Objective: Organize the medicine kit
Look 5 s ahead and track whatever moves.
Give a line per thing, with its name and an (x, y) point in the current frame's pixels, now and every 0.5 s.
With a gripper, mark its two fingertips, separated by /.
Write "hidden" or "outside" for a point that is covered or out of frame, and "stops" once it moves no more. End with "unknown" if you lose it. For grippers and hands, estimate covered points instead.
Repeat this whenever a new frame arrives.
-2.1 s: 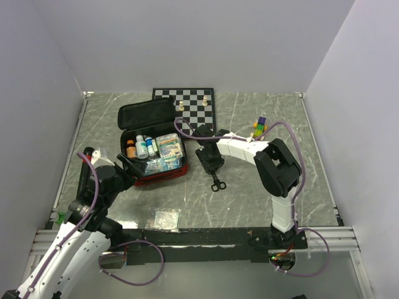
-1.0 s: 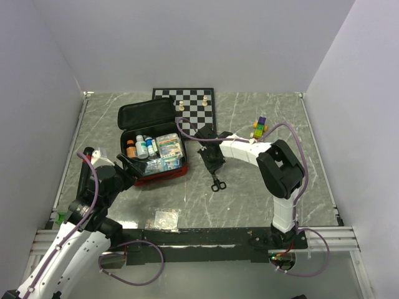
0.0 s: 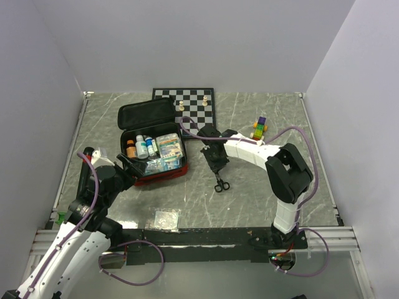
black scissors: (219, 179) (207, 164) (191, 156) (175, 149) (175, 154) (175, 154) (177, 155) (181, 155) (192, 157) (203, 161) (206, 163)
red first aid case: (153, 143) (153, 143) (153, 143) (153, 143) (153, 143) (153, 143) (154, 143) (156, 144) (165, 147) (174, 150) (177, 151)
robot's right gripper: (215, 171)/(217, 170) (201, 154)/(203, 153) (175, 138)/(177, 137) (170, 138)/(172, 137) (169, 139)/(177, 136) (179, 152)/(188, 147) (183, 151)/(191, 147) (183, 156)/(187, 154) (200, 156)/(204, 155) (214, 162)/(221, 159) (198, 161)/(208, 155)

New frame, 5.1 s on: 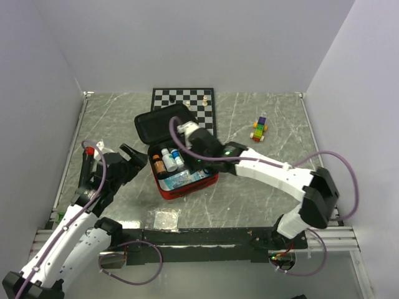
black scissors: (206, 163) (206, 163) (215, 162) (225, 161) (227, 161) (227, 161) (227, 161) (227, 161) (220, 158) hidden (226, 158)
red first aid case: (177, 151) (177, 151) (185, 153) (194, 155) (195, 156) (195, 156) (195, 155) (194, 154) (184, 149) (186, 149) (197, 152)
robot's left gripper: (133, 169)/(147, 155) (120, 178)/(129, 163) (122, 180)/(131, 165) (128, 179)/(137, 164) (144, 169)/(155, 155) (145, 163)/(153, 149) (153, 150)/(158, 140) (154, 142)/(155, 141) (145, 143)/(145, 142) (154, 149)/(155, 149) (166, 151)/(169, 151)
robot's right gripper: (186, 166)/(197, 159) (156, 189)/(164, 179) (168, 193)/(170, 190) (195, 199)/(198, 194) (195, 198)/(204, 188) (197, 201)/(206, 191) (197, 203)/(207, 194) (199, 204)/(208, 195) (199, 201)/(208, 192) (196, 160)/(211, 157) (187, 134)/(201, 137)

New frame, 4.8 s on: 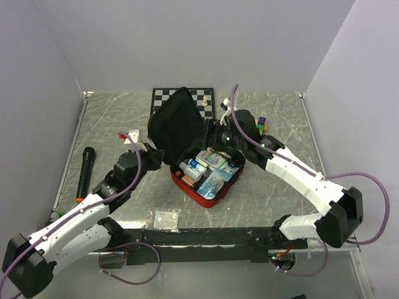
red first aid case: (195, 151) (201, 153) (205, 155) stops
robot's left gripper: (161, 150)/(163, 150) (169, 151)/(172, 151) (172, 153)/(175, 153) (169, 147)/(181, 150) (160, 131)/(182, 136) (172, 129)/(190, 135) (184, 129)/(187, 130) stops
robot's right gripper: (192, 143)/(207, 144) (187, 128)/(200, 134) (186, 122)/(196, 128) (191, 127)/(196, 130) (192, 130)/(198, 133) (195, 133)/(201, 136) (200, 135)/(209, 138) (205, 133)/(218, 137) (190, 199)/(199, 189) (180, 229)/(187, 214) (171, 234)/(175, 219)

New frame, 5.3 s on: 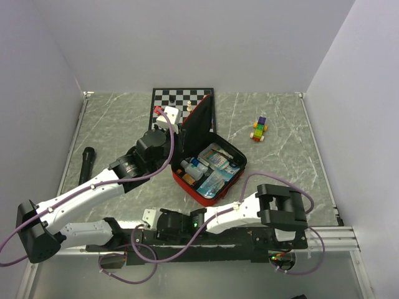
clear plastic packet: (164, 219) (165, 219) (187, 208) (206, 164) (209, 133) (196, 121) (194, 122) (192, 126) (191, 128) (191, 130) (191, 133)
robot's right gripper: (168, 234)/(171, 220) (170, 227)/(171, 227) (190, 222)/(190, 222) (215, 171)/(215, 171) (211, 137)/(211, 137) (197, 124)/(197, 124) (195, 122)/(195, 122) (191, 124)/(194, 128) (197, 122)/(199, 123) (191, 121)/(191, 121) (197, 120)/(205, 121)

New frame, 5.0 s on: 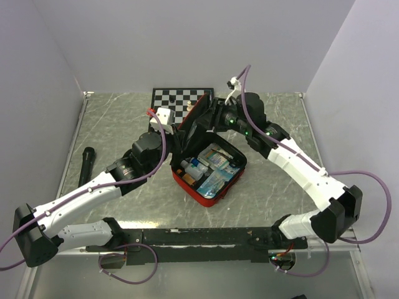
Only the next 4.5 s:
red first aid case: (205, 156) (205, 155) (206, 157) (208, 160) (209, 165) (209, 169) (209, 169) (209, 169) (210, 170) (212, 173)
robot's left gripper: (181, 130)/(184, 131) (181, 132)/(183, 132) (182, 134)/(185, 134) (186, 138)/(189, 140) (166, 135)/(185, 144) (156, 165)/(175, 164) (164, 154)/(179, 149) (179, 161)/(193, 159) (180, 176)/(193, 177) (169, 188)/(186, 190)
robot's right gripper: (197, 119)/(205, 120) (188, 117)/(194, 116) (203, 137)/(207, 136) (200, 125)/(207, 125) (239, 141)/(252, 142) (234, 164)/(247, 166) (230, 176)/(245, 180) (224, 173)/(236, 178) (224, 166)/(237, 168) (227, 152)/(242, 155)

